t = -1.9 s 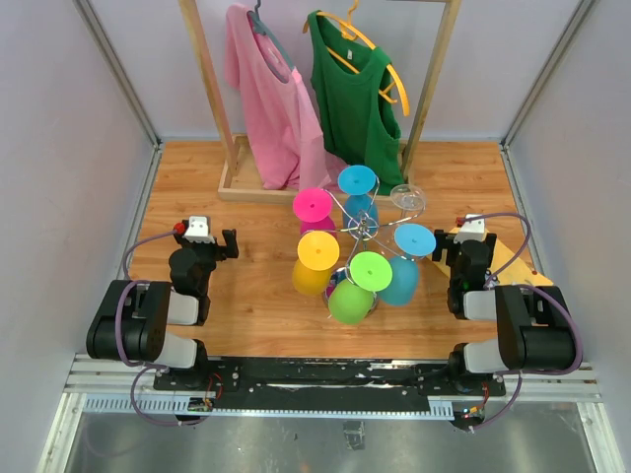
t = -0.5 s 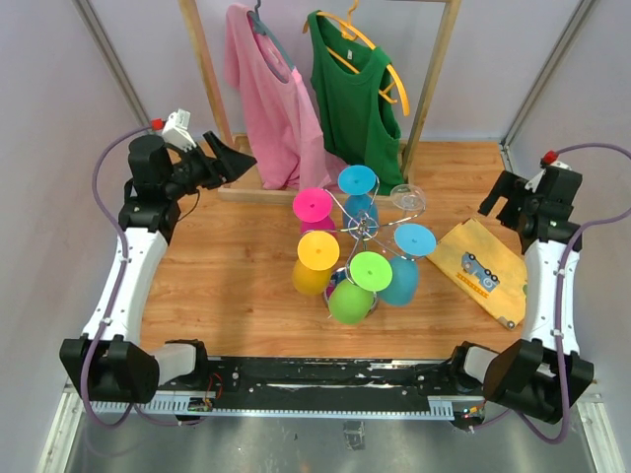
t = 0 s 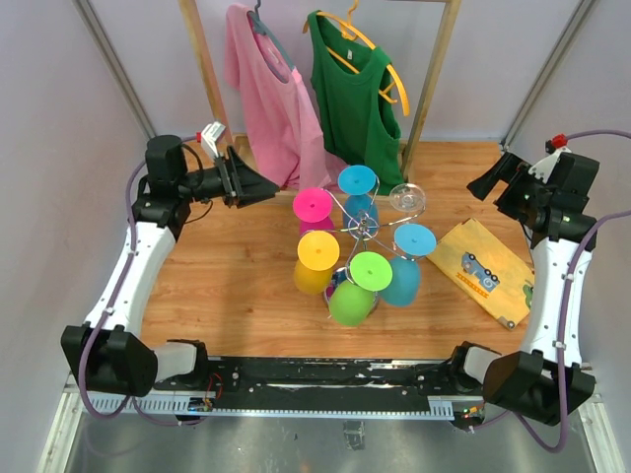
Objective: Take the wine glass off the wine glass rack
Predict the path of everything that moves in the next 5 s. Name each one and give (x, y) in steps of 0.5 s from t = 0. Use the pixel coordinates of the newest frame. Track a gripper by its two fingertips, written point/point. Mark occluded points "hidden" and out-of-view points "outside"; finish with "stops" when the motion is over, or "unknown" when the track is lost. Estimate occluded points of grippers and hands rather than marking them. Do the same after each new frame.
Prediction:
pink plastic wine glass: (315, 218) (315, 218) (315, 218) (315, 216) (317, 213) (319, 209) (320, 205) (326, 212) (325, 219) (303, 207) (254, 167)
robot's left gripper: (274, 194)/(279, 187) (292, 208)/(296, 201) (299, 206)/(301, 201) (300, 203)/(300, 202) (301, 193)/(301, 193) (300, 189)/(300, 189) (303, 187)/(303, 186) (308, 194)/(308, 194) (307, 200)/(307, 200) (294, 208)/(294, 208) (250, 185)/(250, 185)

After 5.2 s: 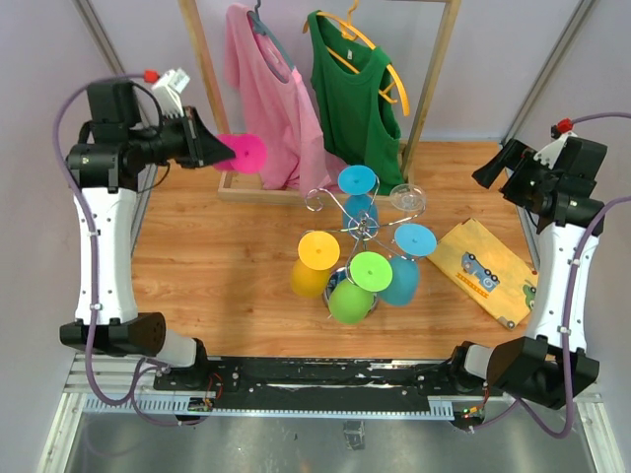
pink plastic wine glass: (237, 153) (303, 115) (269, 98) (292, 106) (261, 121) (247, 135) (203, 108) (230, 144) (239, 144) (248, 141) (257, 121)
robot's left gripper: (233, 152)/(234, 152) (304, 139)/(305, 139) (284, 143)/(285, 143) (305, 159)/(305, 159) (269, 173)/(270, 174) (261, 187)/(262, 188) (233, 138)/(234, 138) (231, 147)/(231, 147) (232, 140)/(233, 140) (234, 137)/(234, 137) (209, 141)/(218, 129)
robot's right gripper: (476, 174)/(507, 190) (484, 149)/(516, 164) (487, 121)/(518, 136) (486, 122)/(516, 137) (459, 110)/(486, 122) (372, 106)/(398, 109) (314, 124)/(339, 121) (277, 137)/(298, 130) (261, 130)/(276, 130) (258, 128)/(259, 128) (267, 120)/(268, 120)

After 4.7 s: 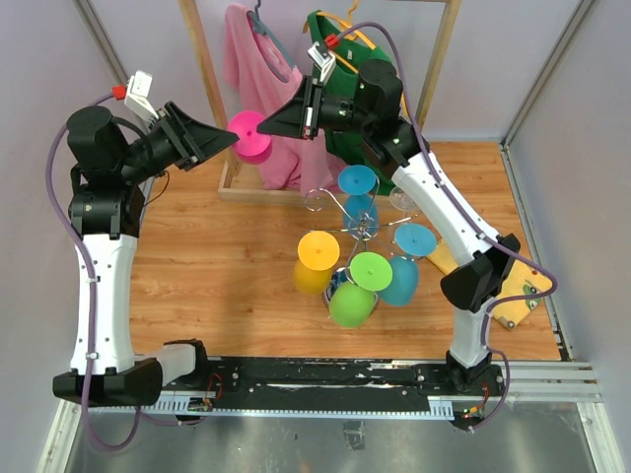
pink plastic wine glass: (251, 140) (260, 107) (253, 97) (249, 94) (242, 89) (232, 88) (197, 119) (169, 202) (168, 233) (176, 225) (180, 226)
robot's left gripper: (228, 138)/(236, 133) (205, 144)/(208, 128) (202, 111)/(197, 100) (220, 99)/(212, 90) (214, 96)/(212, 94) (206, 90)/(206, 90) (190, 117)/(190, 117) (174, 196)/(175, 196) (180, 224)/(181, 224) (187, 212)/(188, 212) (188, 219)/(198, 218)
robot's right gripper: (259, 128)/(259, 128) (286, 88)/(286, 89) (290, 80)/(290, 80) (286, 79)/(286, 80) (295, 71)/(294, 71) (312, 84)/(291, 94) (351, 102)/(349, 96) (362, 134)/(380, 130) (375, 147)/(396, 141) (376, 151)/(399, 145) (376, 151)/(399, 146)

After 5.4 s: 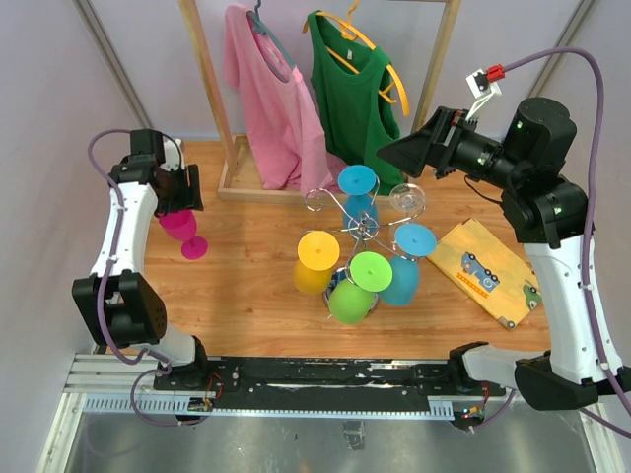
clear wine glass: (403, 211) (403, 211) (403, 211) (403, 211) (403, 211) (406, 211) (412, 210) (417, 210) (417, 211) (415, 213) (404, 213)
robot's left gripper: (178, 210)/(202, 207) (180, 177)/(214, 173) (203, 178)/(230, 173) (206, 184)/(233, 178) (207, 186)/(233, 180) (207, 186)/(233, 180) (207, 187)/(233, 180) (207, 187)/(234, 181) (210, 188)/(236, 182) stops
robot's right gripper: (380, 150)/(403, 147) (414, 148)/(433, 163) (412, 176)/(422, 189) (414, 185)/(418, 192) (414, 188)/(417, 193) (413, 190)/(416, 193) (414, 192)/(415, 192) (427, 188)/(427, 188) (428, 187)/(428, 187) (426, 192)/(426, 193) (416, 194)/(416, 194)

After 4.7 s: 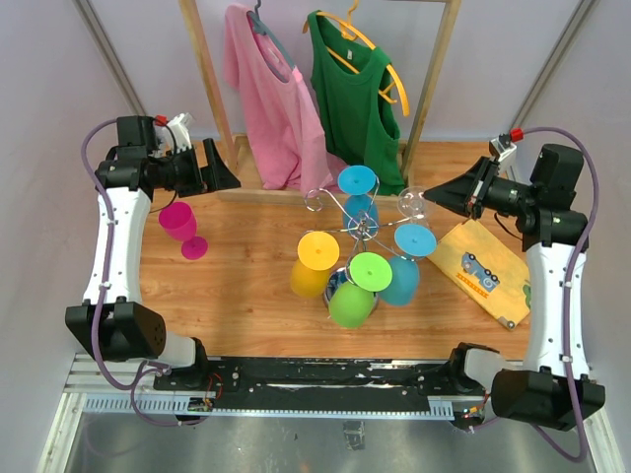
clear wine glass: (413, 215) (399, 209) (401, 197) (424, 180) (442, 141) (457, 86) (382, 85) (287, 101) (274, 108) (270, 104) (266, 103)
robot's left gripper: (214, 189)/(240, 183) (215, 189)/(241, 183) (215, 189)/(241, 183) (216, 187)/(241, 181) (215, 183)/(241, 178) (215, 182)/(241, 177) (216, 182)/(241, 177) (228, 170)/(245, 166) (236, 143)/(238, 140) (237, 133)/(234, 130) (234, 118)/(227, 118)
robot's right gripper: (426, 194)/(426, 194) (408, 191)/(408, 191) (406, 177)/(406, 178) (432, 161)/(432, 162) (469, 103)/(469, 104) (489, 55)/(489, 55) (411, 54)/(410, 54) (307, 68)/(306, 68) (299, 81)/(299, 81) (303, 74)/(302, 74) (304, 75)/(304, 75)

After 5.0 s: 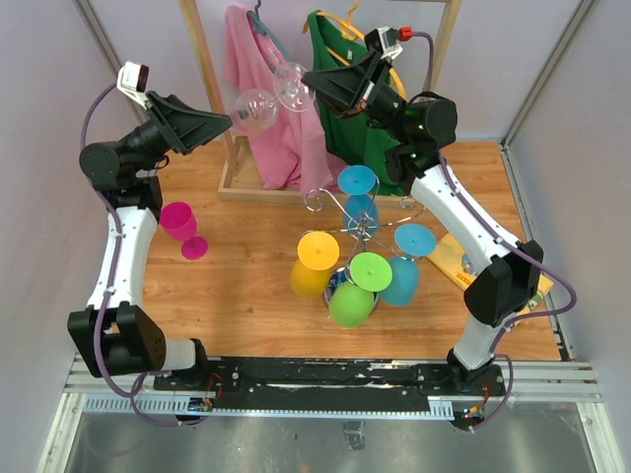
clear wine glass: (266, 102) (260, 97) (254, 96) (246, 99) (239, 93) (239, 94) (225, 128) (223, 197) (223, 216) (226, 229) (224, 231)
robot's left gripper: (234, 118)/(227, 117) (233, 115)/(225, 115) (227, 105)/(219, 109) (217, 114)/(216, 115) (210, 102)/(209, 103) (216, 102)/(215, 103) (215, 131)/(217, 131) (225, 197)/(227, 197) (228, 215)/(230, 215) (234, 224)/(236, 224) (232, 223)/(234, 224)
robot's right gripper: (304, 75)/(304, 75) (306, 71)/(305, 72) (314, 72)/(313, 72) (311, 79)/(308, 79) (336, 79)/(311, 84) (353, 85)/(327, 88) (379, 110)/(383, 110) (403, 136)/(430, 143) (417, 156)/(451, 165) stops

